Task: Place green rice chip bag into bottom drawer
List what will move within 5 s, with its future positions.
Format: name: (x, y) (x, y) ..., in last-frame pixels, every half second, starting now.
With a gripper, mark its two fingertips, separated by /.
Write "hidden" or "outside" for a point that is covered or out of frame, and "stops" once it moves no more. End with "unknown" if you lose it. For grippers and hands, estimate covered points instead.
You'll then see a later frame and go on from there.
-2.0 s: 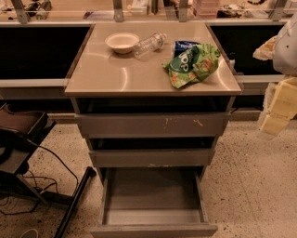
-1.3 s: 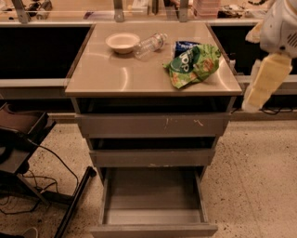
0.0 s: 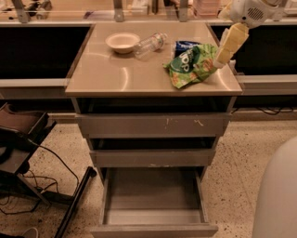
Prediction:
green rice chip bag: (192, 65) (192, 65) (192, 65) (189, 68) (189, 69) (189, 69) (187, 68) (191, 66) (194, 65) (202, 60) (210, 56)
robot gripper with yellow fingers: (217, 66)/(220, 17) (203, 69)/(208, 22) (185, 75)/(189, 35) (179, 82)/(182, 48) (179, 81)/(181, 50) (178, 78)/(180, 59) (177, 76)/(178, 66) (180, 71)/(181, 63) (183, 66)/(183, 59) (190, 62)/(190, 54) (197, 57)/(197, 49)

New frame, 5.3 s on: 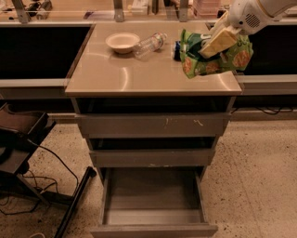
green rice chip bag: (215, 53) (216, 59) (210, 80) (207, 85) (195, 108) (187, 145) (183, 175) (181, 178) (178, 183) (175, 188) (173, 194)
robot gripper with yellow fingers: (202, 54)/(202, 46) (203, 61)/(202, 51) (198, 82)/(197, 72) (194, 86)/(194, 76) (184, 110)/(183, 102) (178, 146)/(177, 139) (176, 176)/(175, 171) (174, 179)/(174, 174) (172, 183)/(171, 178) (170, 188)/(169, 184) (168, 193)/(168, 189)

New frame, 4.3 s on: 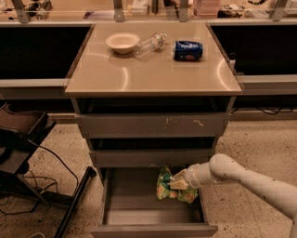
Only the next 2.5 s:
green rice chip bag: (176, 186) (174, 192) (172, 198) (167, 203) (165, 205) (166, 206)
robot gripper with yellow fingers: (170, 186)/(170, 182) (169, 191)/(168, 187) (168, 196)/(167, 192) (162, 203)/(161, 199) (161, 205)/(160, 202) (161, 205)/(161, 202)

